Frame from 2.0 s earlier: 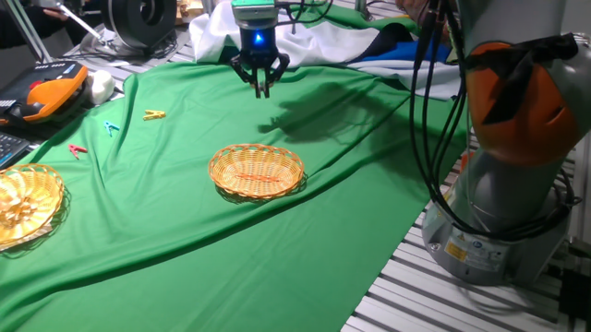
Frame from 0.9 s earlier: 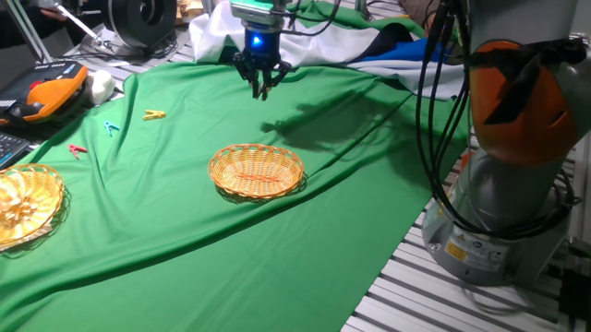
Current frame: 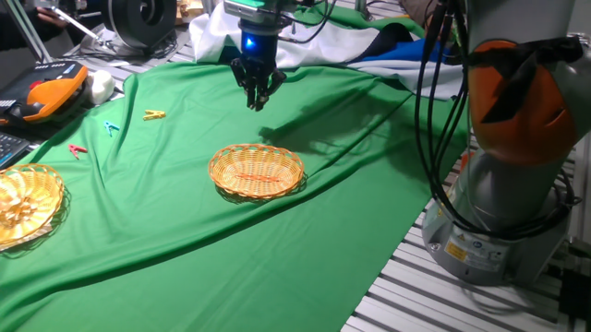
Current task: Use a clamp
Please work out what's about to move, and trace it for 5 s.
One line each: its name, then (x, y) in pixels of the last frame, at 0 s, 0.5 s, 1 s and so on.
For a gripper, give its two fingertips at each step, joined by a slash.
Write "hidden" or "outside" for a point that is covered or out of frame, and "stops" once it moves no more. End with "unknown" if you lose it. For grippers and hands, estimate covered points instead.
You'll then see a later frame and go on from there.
grey clothespin: (258, 102) (258, 104) (259, 104) (258, 104) (257, 103) (257, 102) (255, 102) (255, 102) (245, 112) (236, 121) (231, 127)
gripper: (251, 106)/(257, 109) (249, 106)/(254, 109) (249, 106)/(253, 109) (247, 105)/(250, 109) (246, 102)/(248, 107) (246, 102)/(248, 106) (245, 103)/(249, 106) (245, 103)/(249, 106) (233, 109)/(236, 113) (223, 120)/(225, 124) (218, 127)/(221, 131)

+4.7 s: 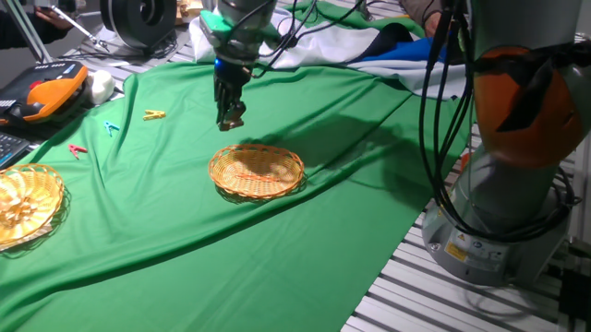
grey clothespin: (232, 125) (230, 128) (229, 131) (228, 134) (229, 135) (229, 136) (228, 136) (227, 136) (224, 139) (219, 144) (218, 145)
gripper: (220, 123)/(222, 128) (218, 127)/(220, 132) (217, 130)/(219, 135) (216, 134)/(219, 137) (217, 136)/(220, 139) (218, 138)/(222, 141) (218, 138)/(223, 140) (218, 139)/(224, 140) (210, 145)/(215, 147) stops

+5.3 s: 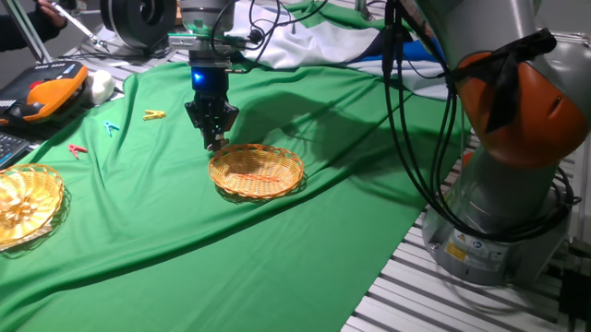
grey clothespin: (218, 145) (212, 148) (206, 152) (203, 155) (202, 159) (201, 163) stops
gripper: (208, 147)/(214, 149) (208, 148)/(214, 149) (198, 152)/(203, 153) (190, 160)/(196, 161) (188, 163)/(194, 164) (191, 165)/(197, 166) (196, 167)/(202, 168) (196, 167)/(201, 168) (191, 164)/(202, 165) (182, 156)/(203, 158) (179, 143)/(199, 146)

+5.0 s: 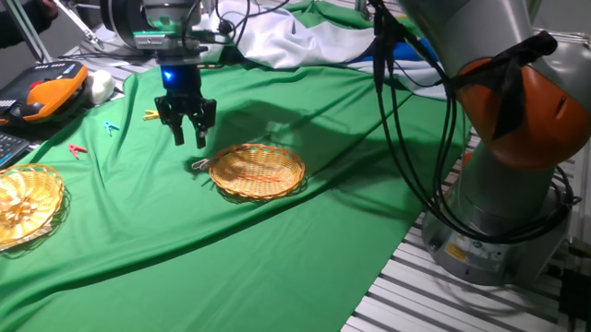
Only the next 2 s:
gripper: (179, 143)/(199, 146) (186, 133)/(198, 135) (194, 123)/(194, 123) (199, 120)/(199, 120) (202, 118)/(202, 118)

